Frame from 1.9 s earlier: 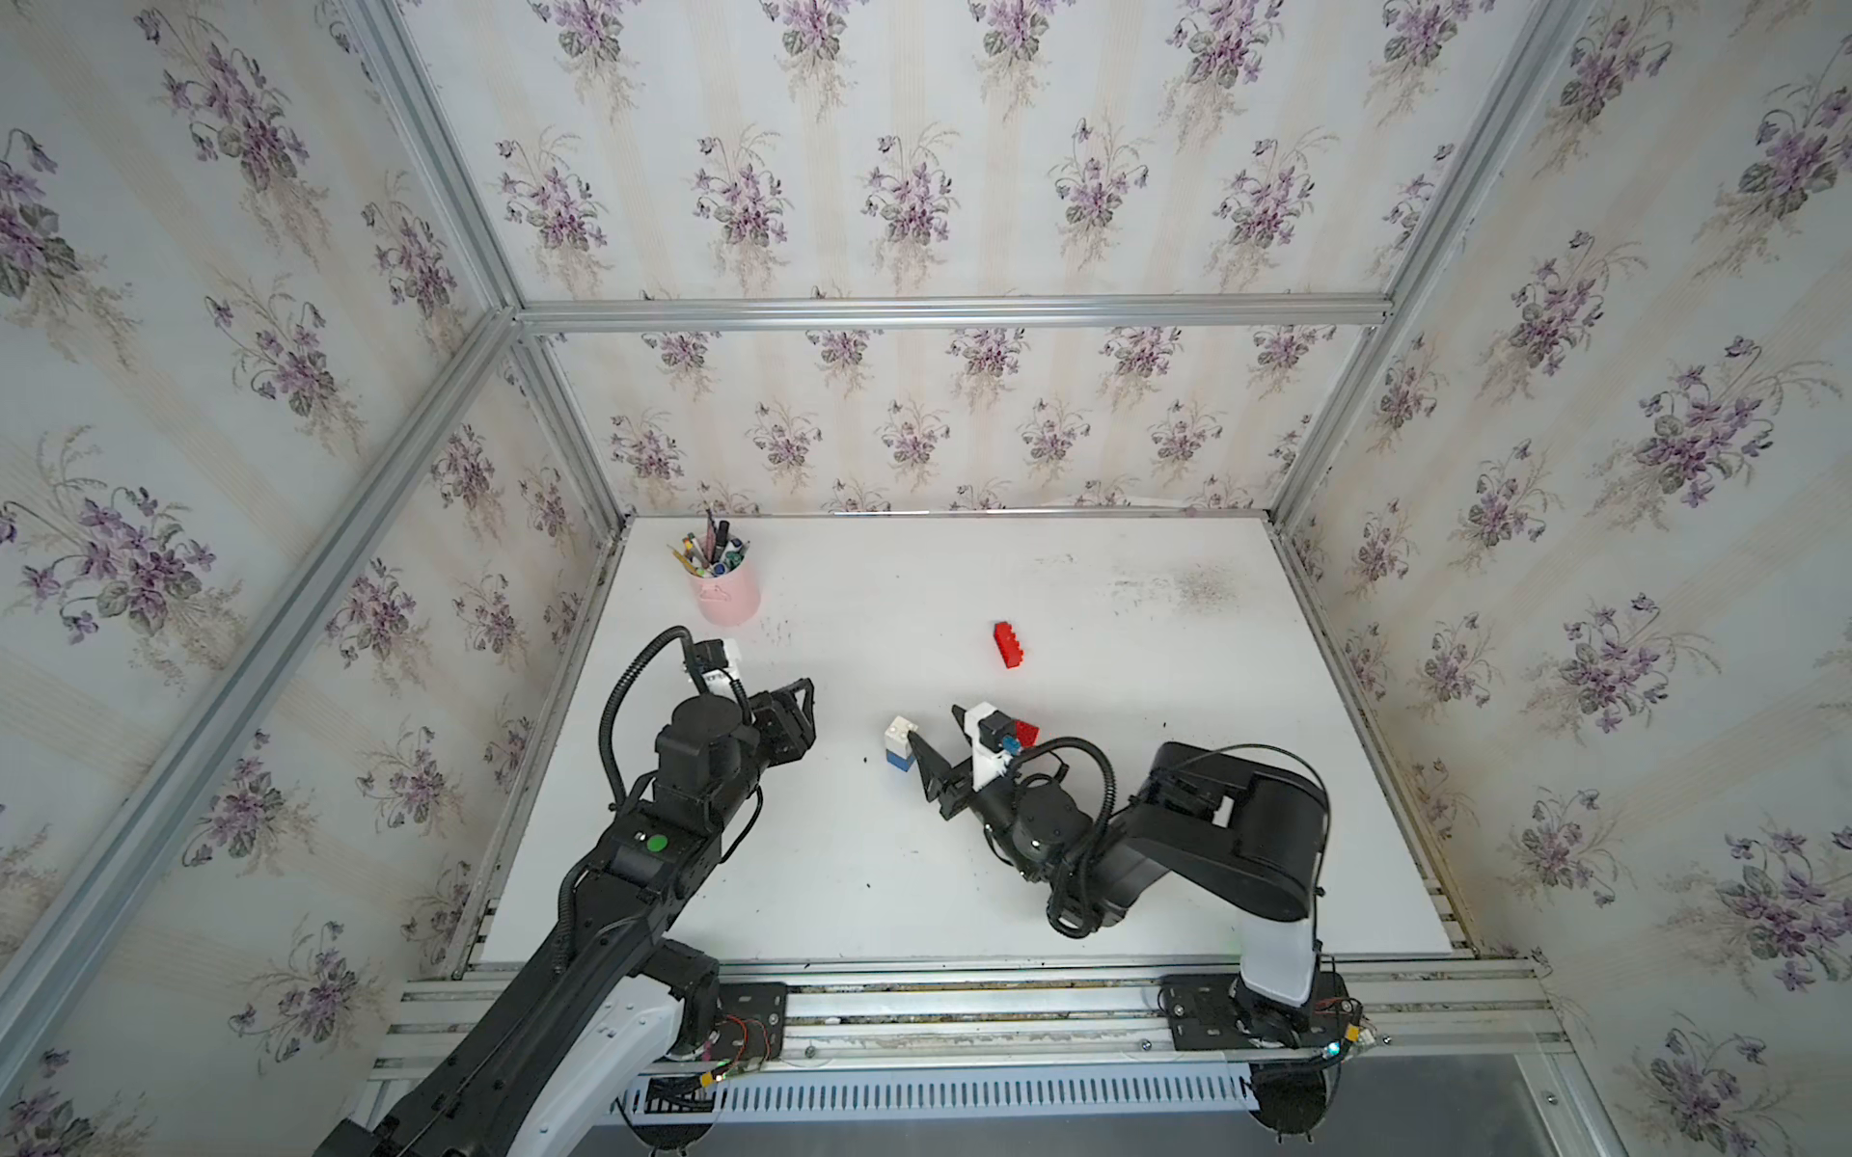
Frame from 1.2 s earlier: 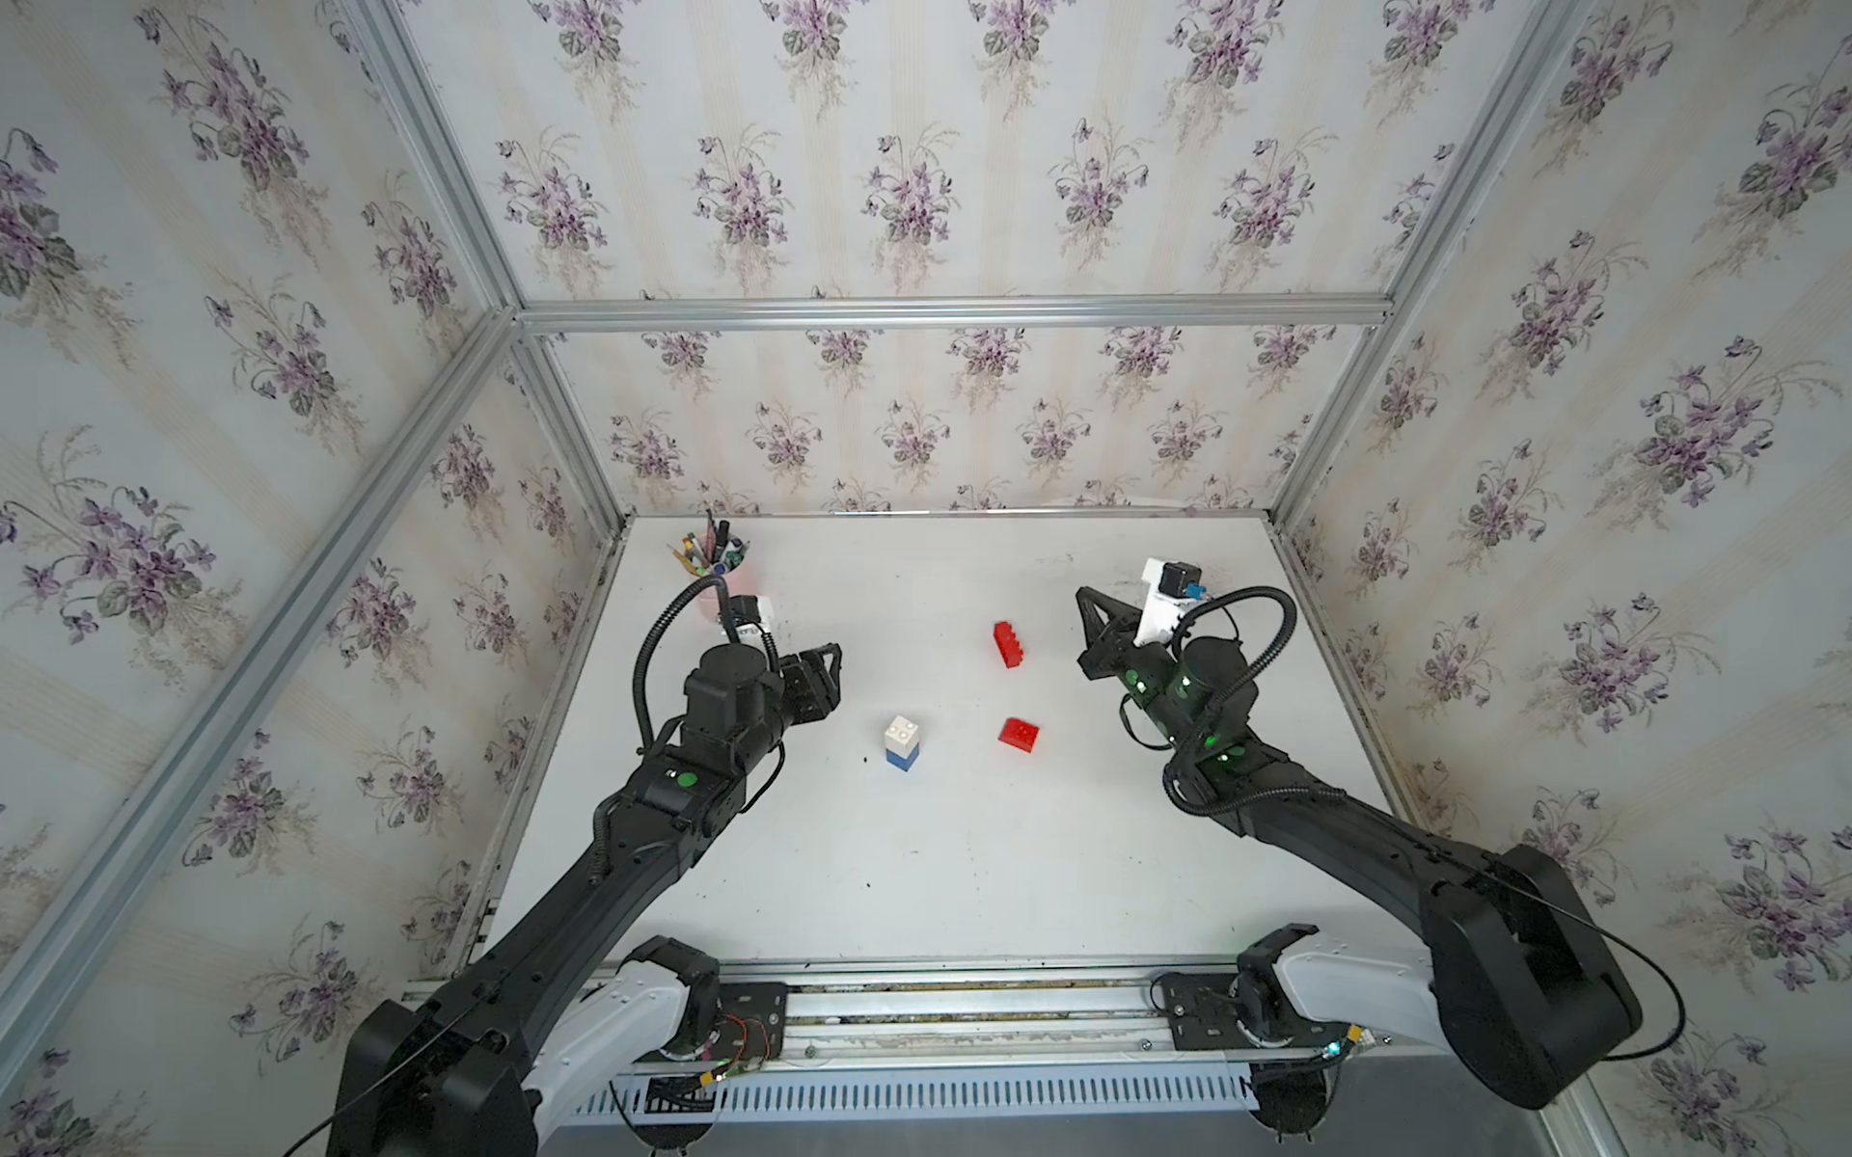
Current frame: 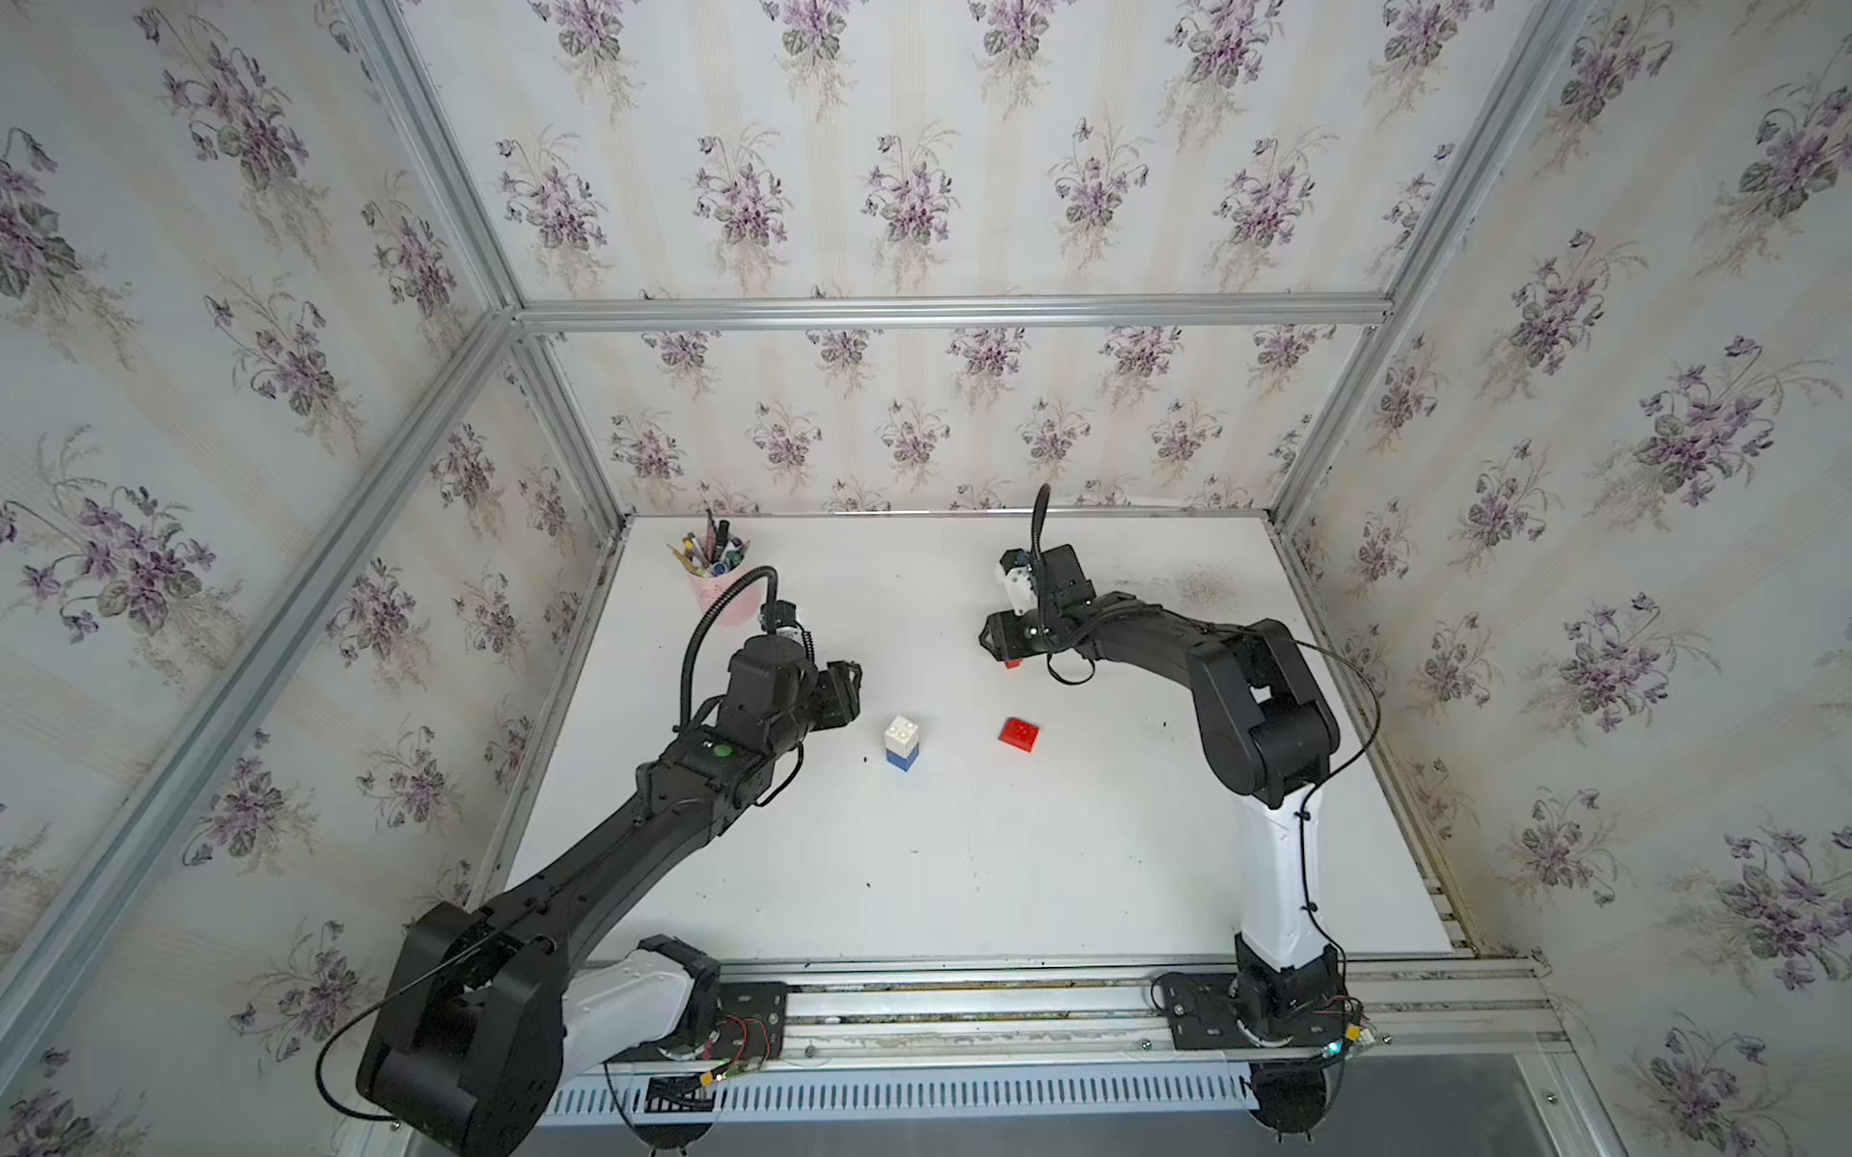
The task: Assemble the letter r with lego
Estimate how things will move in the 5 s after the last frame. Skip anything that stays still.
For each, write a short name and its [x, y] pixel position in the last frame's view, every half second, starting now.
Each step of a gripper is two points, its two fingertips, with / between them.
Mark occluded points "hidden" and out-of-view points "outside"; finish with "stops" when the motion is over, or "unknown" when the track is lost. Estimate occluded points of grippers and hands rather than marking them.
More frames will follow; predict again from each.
long red lego brick: [1007, 642] [1013, 648] hidden hidden hidden [1111, 714] [1111, 714] [1109, 713] [1102, 709] hidden [1100, 712]
robot's right gripper: [983, 638]/[1013, 633] [1008, 653]/[1022, 650] [1076, 690]/[1092, 686] [1103, 727]/[1120, 721] [1070, 724]/[1113, 712] [1120, 685]/[1143, 693] [1115, 698]/[1134, 707] [1115, 706]/[1133, 714] [1099, 702]/[1116, 706] [1086, 708]/[1112, 711] [1083, 692]/[1116, 693]

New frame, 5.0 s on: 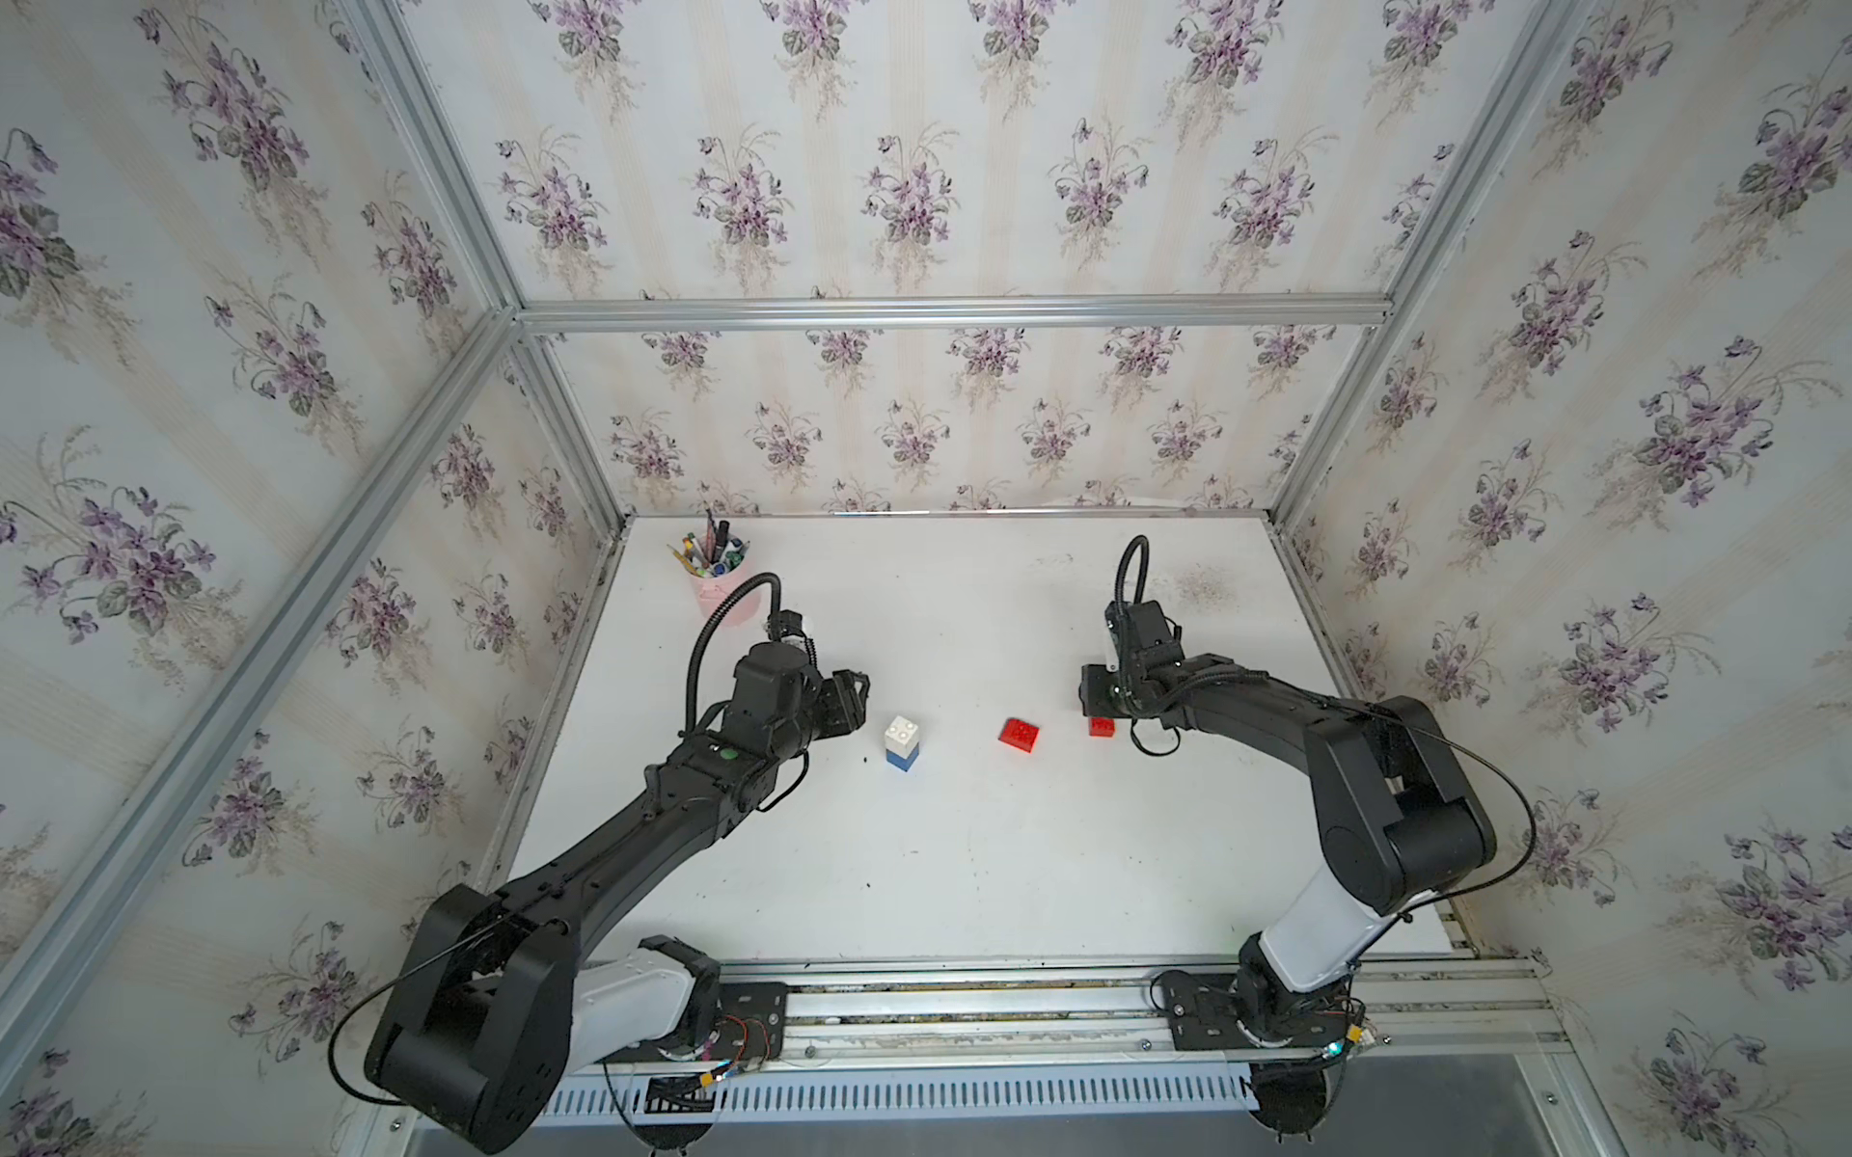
long red lego brick: [1100, 712] hidden hidden [1065, 673] [1061, 707] [1047, 720] stops
robot's right gripper: [1083, 692]/[1116, 693] [1089, 714]/[1116, 714] [1083, 698]/[1103, 696] [1058, 680]/[1074, 670] [1054, 719]/[1063, 698] [1045, 735]/[1050, 715] stops

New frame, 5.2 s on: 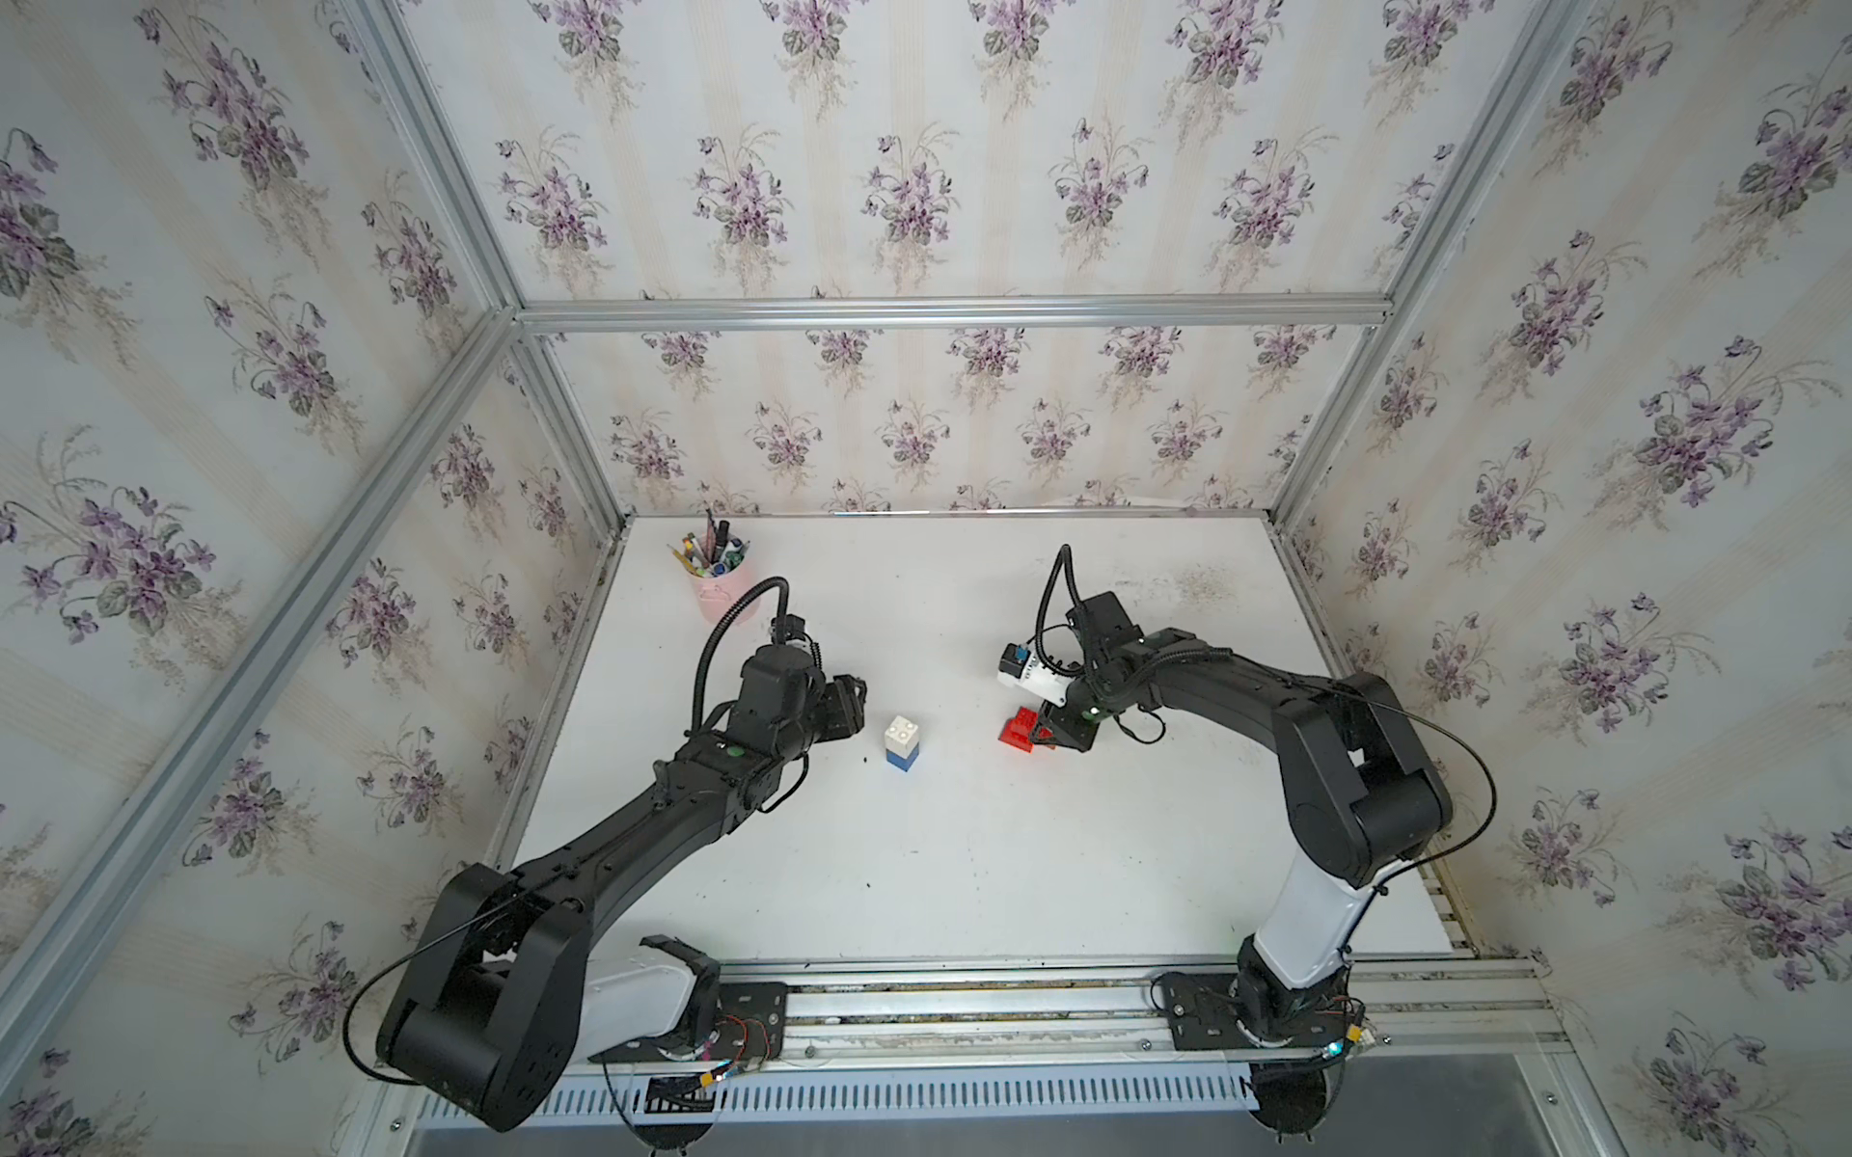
robot's right gripper: [1033, 737]/[1040, 721] [1034, 742]/[1041, 726] [1035, 746]/[1042, 729] [1031, 749]/[1038, 733] [1032, 751]/[1039, 735] [1032, 774]/[1055, 721] [1043, 709]/[1078, 656] [1073, 641]/[1107, 609] [1088, 630]/[1089, 629] [1018, 703]/[1020, 703] [1021, 712]/[1023, 711]

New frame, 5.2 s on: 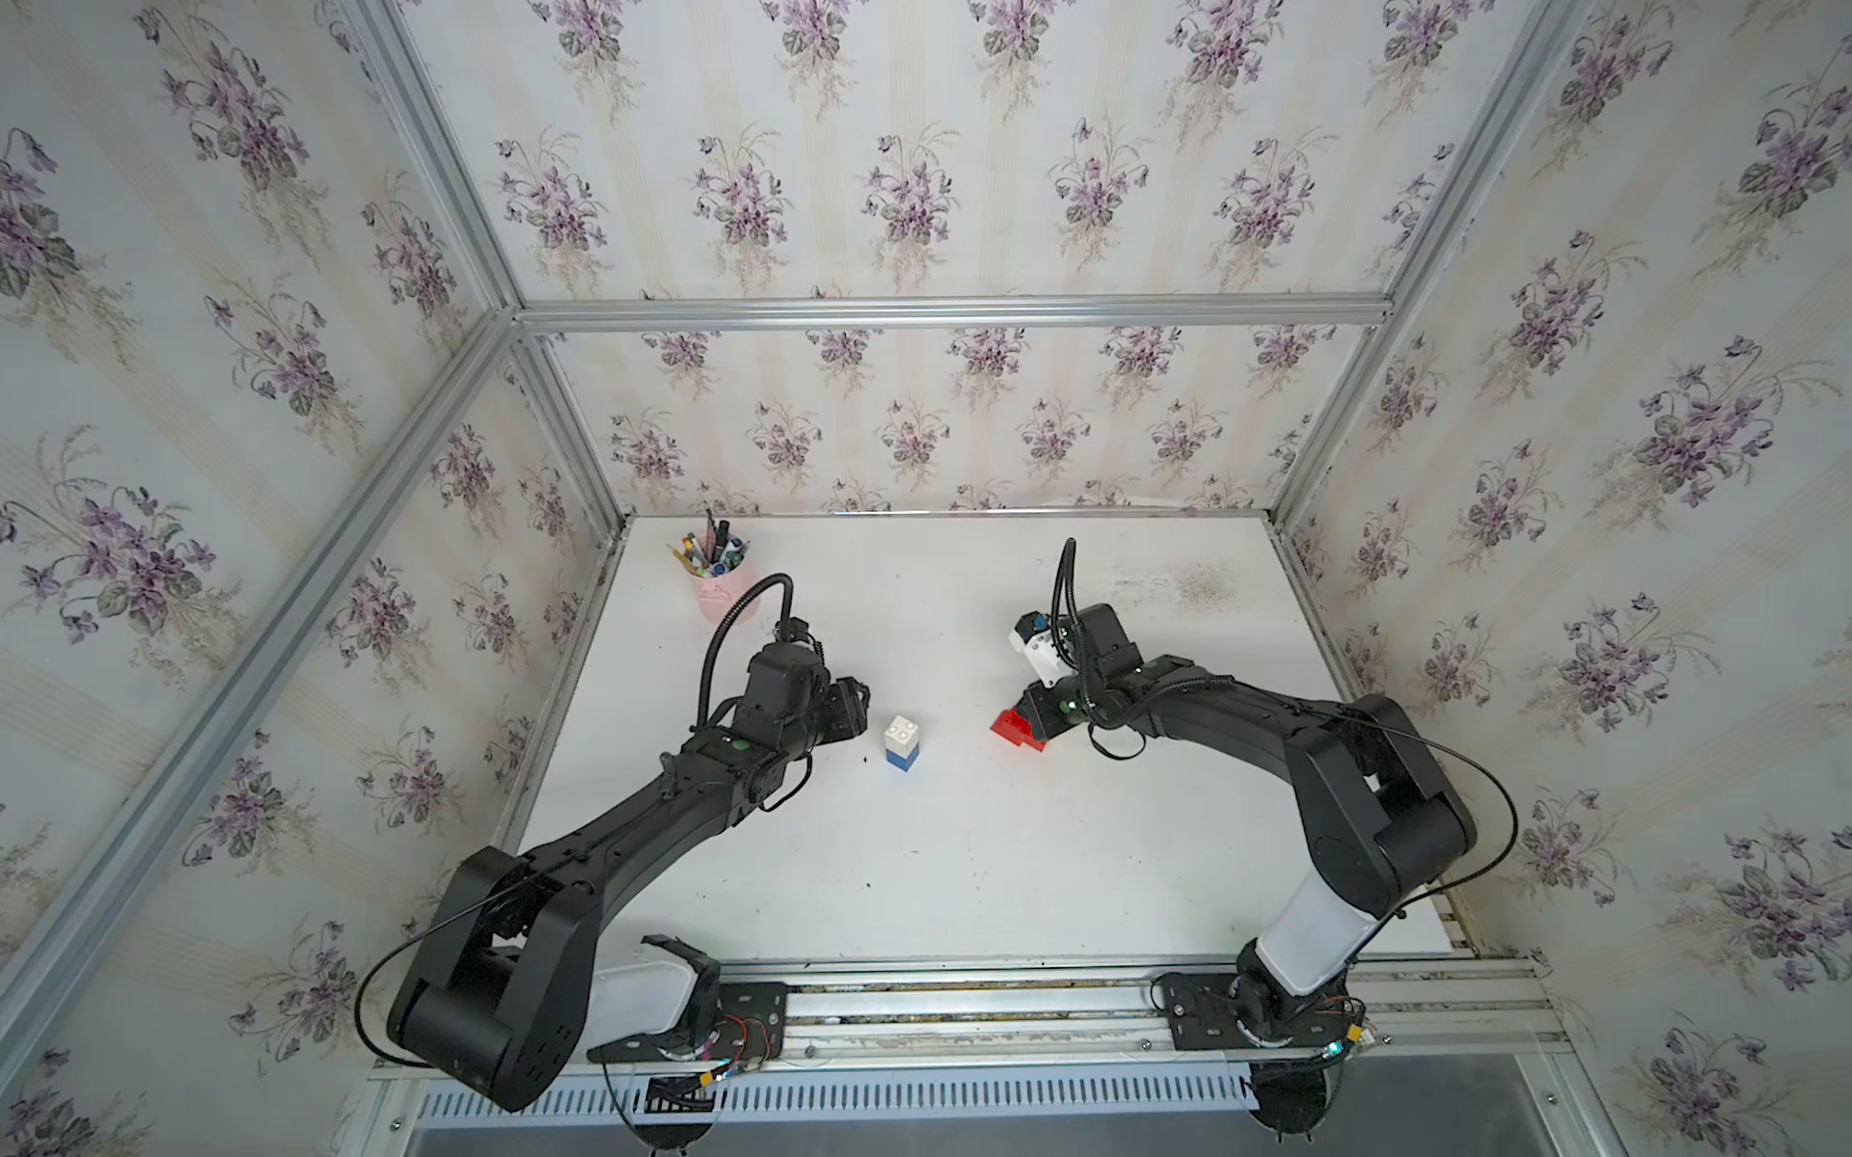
long red lego brick: [1022, 729] [1010, 720] [1025, 720] [1026, 721] [1009, 730] [958, 746] stops
small red lego brick: [1010, 726] [998, 714] [1014, 714] [1016, 715] [1004, 722] [958, 740] stops
robot's right gripper: [1019, 710]/[1021, 709] [1012, 703]/[1014, 702] [1027, 682]/[1028, 681] [1062, 692]/[1063, 692] [1015, 729]/[1017, 728] [965, 708]/[967, 708] [947, 704]/[948, 703] [984, 737]/[985, 737] [954, 698]/[955, 698] [952, 713]/[953, 712] [990, 723]/[991, 723]

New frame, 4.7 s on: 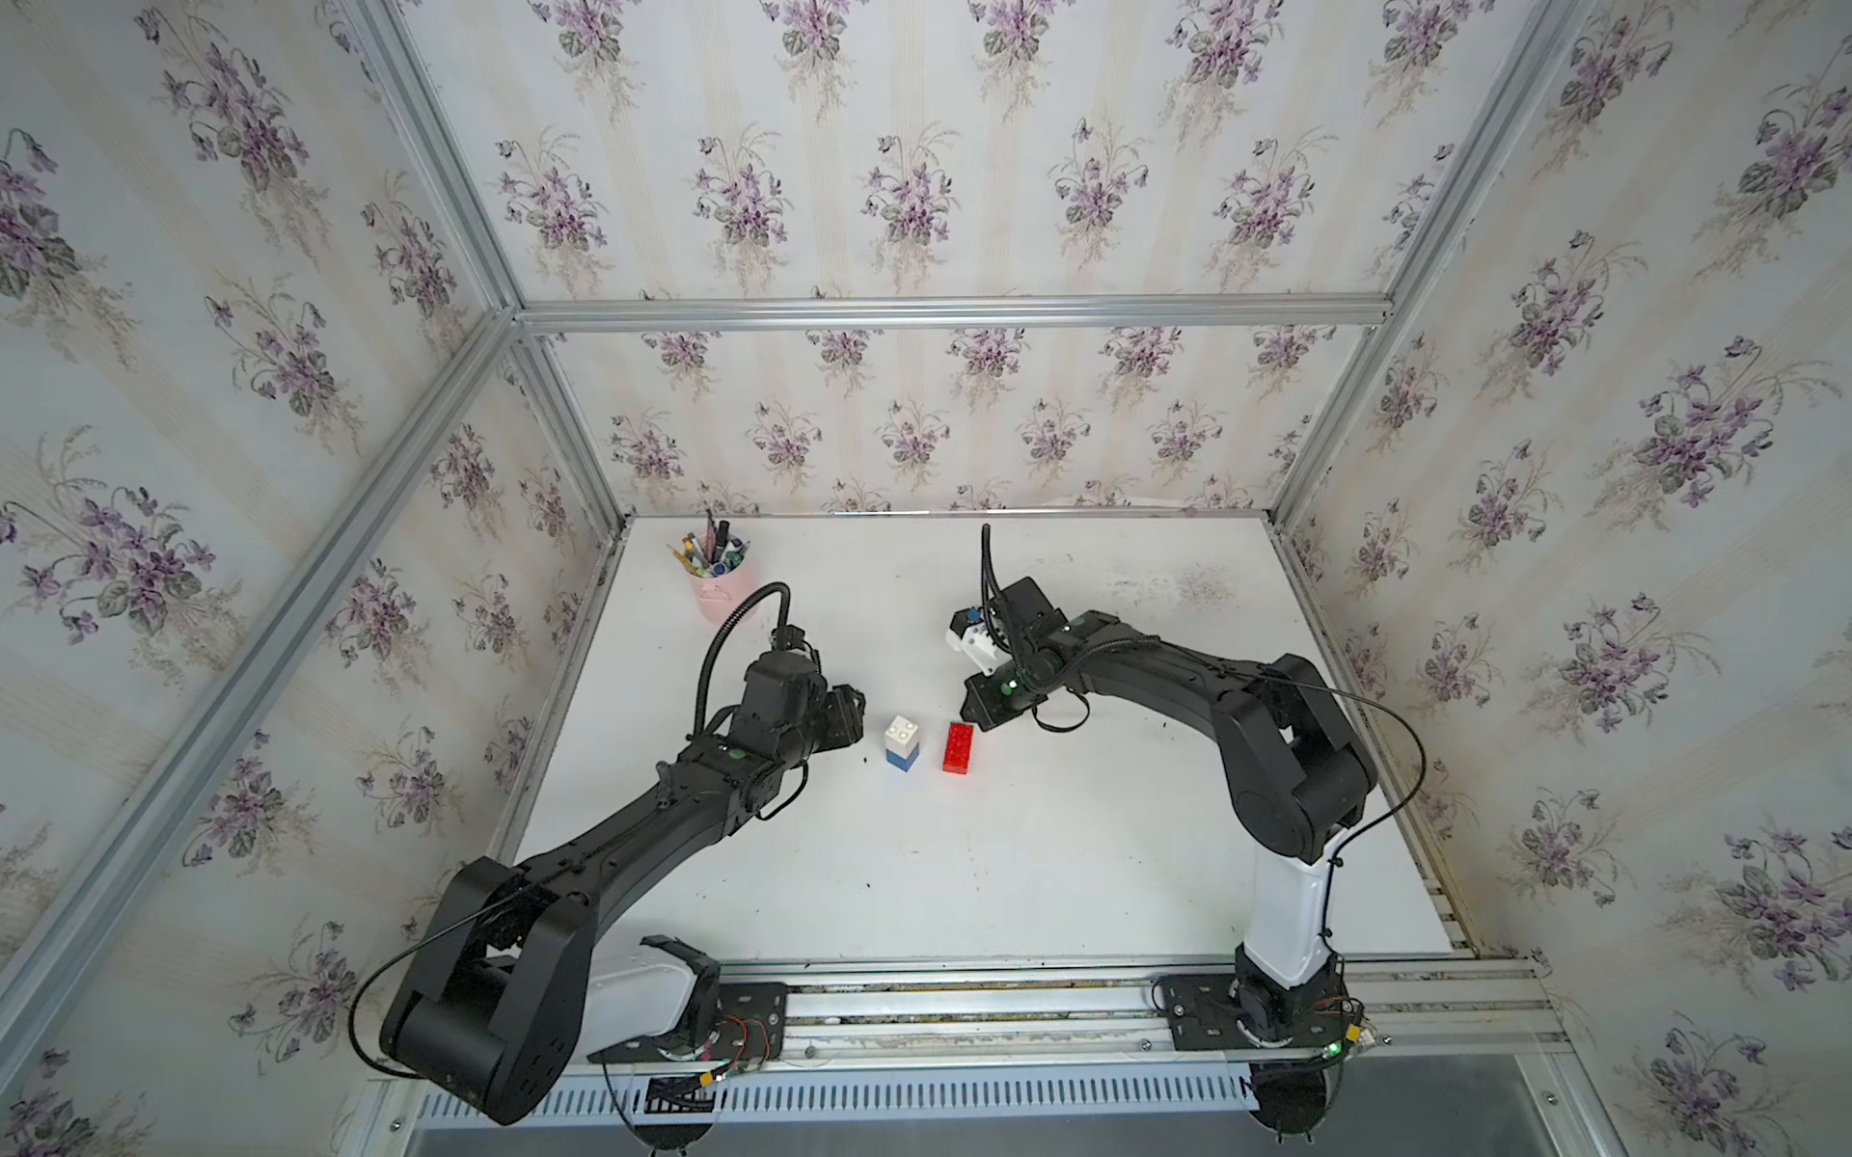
robot's right gripper: [964, 714]/[965, 714] [971, 709]/[973, 709] [940, 711]/[941, 710] [968, 721]/[969, 721] [1005, 738]/[1007, 738] [978, 724]/[1001, 707] [1000, 774]/[1010, 729] [992, 755]/[994, 714] stops

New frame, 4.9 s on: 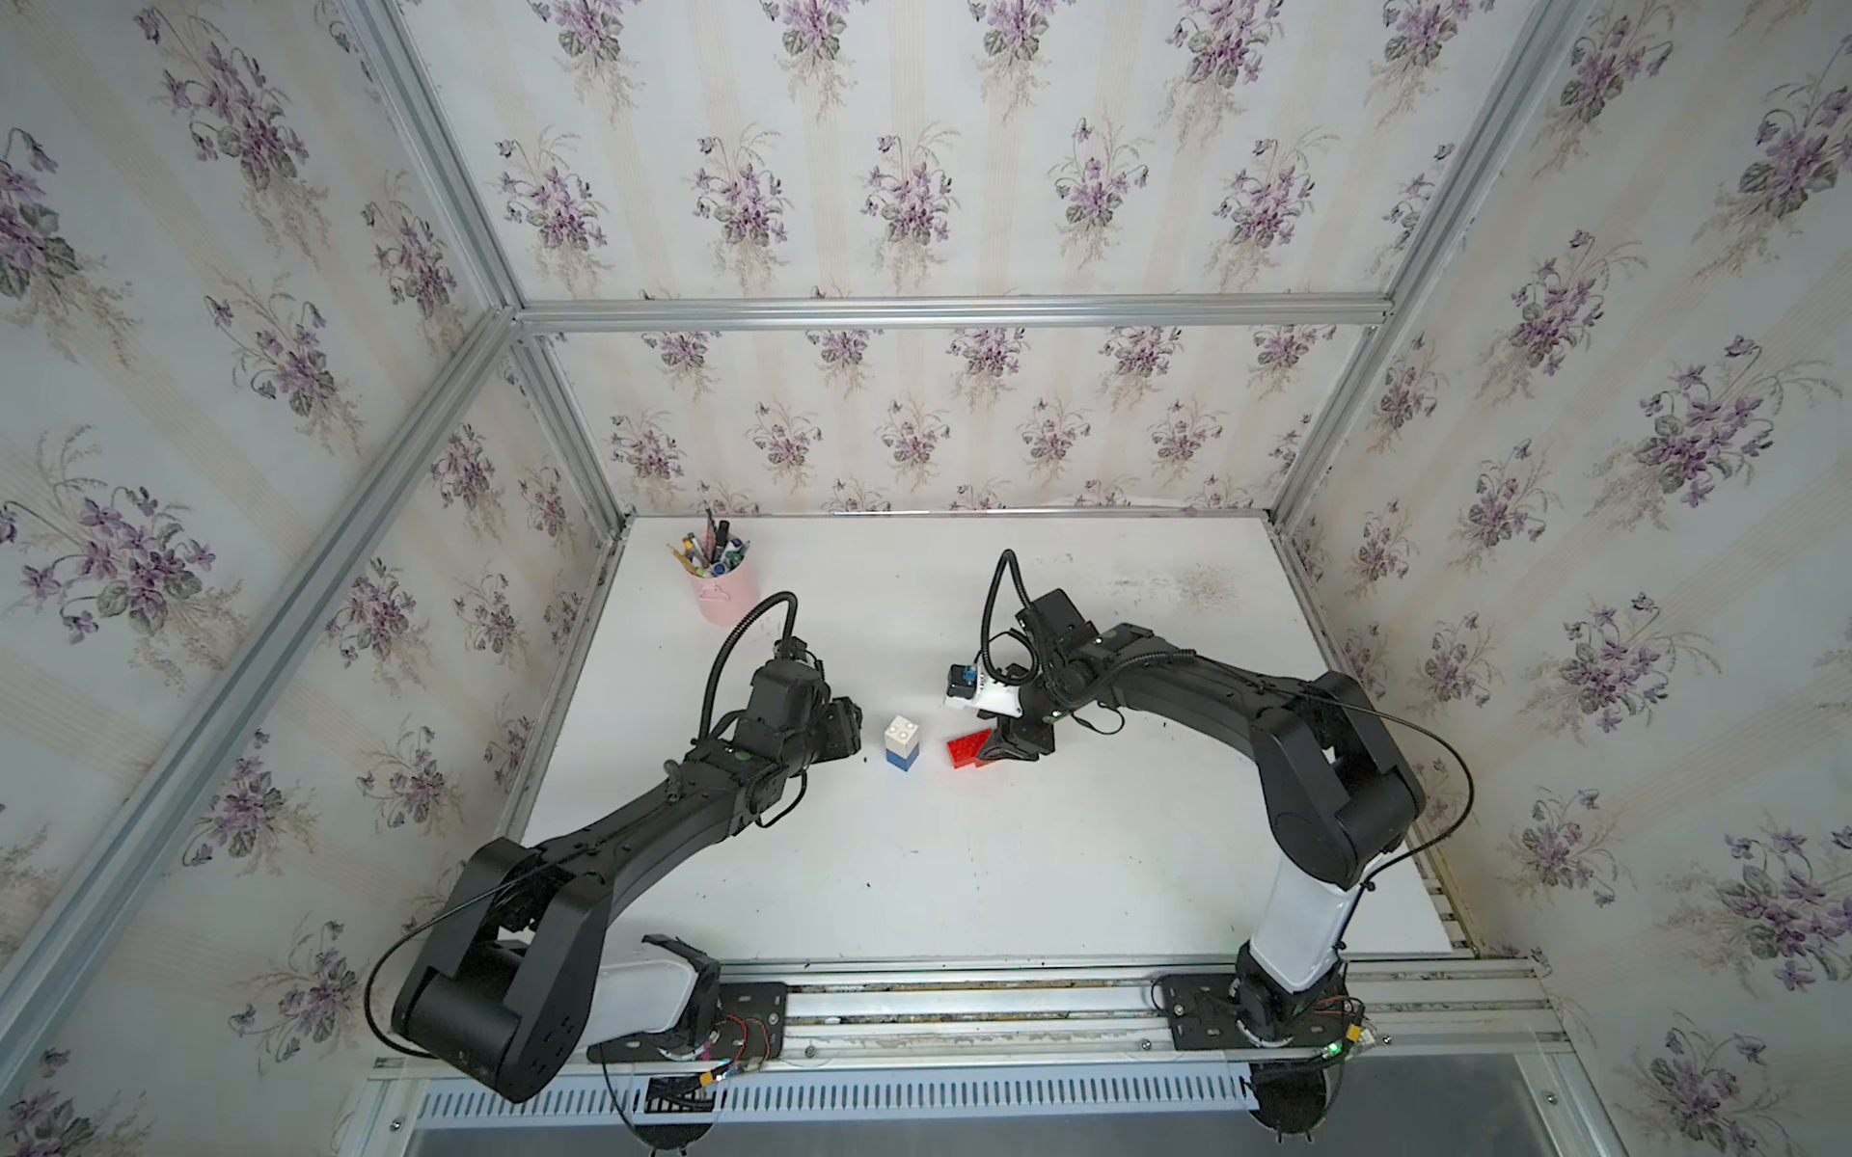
long red lego brick: [975, 746] [975, 746] [975, 746] [971, 742] [979, 731] [986, 690] [968, 667] [935, 714] [921, 728] stops
small red lego brick: [987, 749] [987, 749] [984, 752] [980, 750] [987, 741] [992, 704] [972, 683] [944, 728] [929, 742] stops
robot's left gripper: [821, 721]/[859, 714] [821, 722]/[858, 715] [821, 725]/[859, 718] [821, 727]/[859, 720] [821, 708]/[859, 701] [807, 674]/[848, 667] [807, 684]/[848, 678] [803, 683]/[843, 674] [827, 690]/[863, 680] [836, 702]/[871, 692] [844, 704]/[878, 695]
robot's right gripper: [982, 755]/[982, 718] [988, 759]/[987, 724] [989, 762]/[989, 735] [982, 766]/[983, 745] [983, 748]/[986, 727] [993, 698]/[1005, 678] [958, 680]/[969, 665] [938, 736]/[948, 719] [924, 744]/[935, 727] stops

